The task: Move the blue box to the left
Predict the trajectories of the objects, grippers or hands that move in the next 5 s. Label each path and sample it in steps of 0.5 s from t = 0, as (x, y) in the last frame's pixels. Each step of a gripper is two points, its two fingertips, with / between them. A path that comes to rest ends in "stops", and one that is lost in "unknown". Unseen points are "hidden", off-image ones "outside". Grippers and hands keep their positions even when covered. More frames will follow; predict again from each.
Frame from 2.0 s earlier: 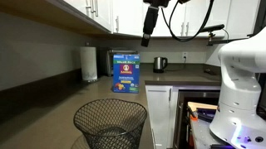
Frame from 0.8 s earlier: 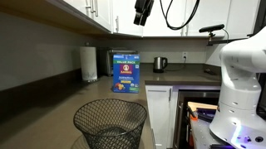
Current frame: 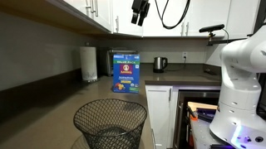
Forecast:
gripper: (140, 26)/(134, 24) (138, 35)/(132, 35) (136, 43)/(132, 44) (135, 45)/(131, 45) (134, 45)/(130, 46) (131, 50)/(126, 51) (130, 56)/(126, 58) (127, 60)/(125, 62) (124, 62)/(122, 64) (122, 64)/(121, 65) (122, 65)/(122, 65)

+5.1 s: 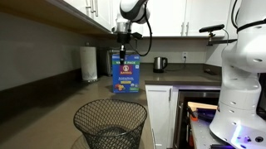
gripper: (122, 65)/(122, 65) (126, 65)/(126, 65) (128, 67)/(128, 68) (128, 65)/(128, 66) (130, 65)/(131, 66) (129, 66)/(133, 67) (125, 67)/(130, 68) (124, 68)/(126, 69) (125, 68)/(125, 68) (127, 68)/(127, 69) (130, 68)/(130, 68)

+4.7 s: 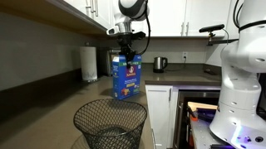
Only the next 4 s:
gripper: (128, 68)/(129, 68) (130, 68)/(130, 68) (130, 68)/(131, 68) (132, 69)/(133, 69) (133, 69)/(134, 69) (135, 69)/(135, 69) (134, 69)/(139, 68) (131, 67)/(144, 65) (130, 61)/(146, 59)

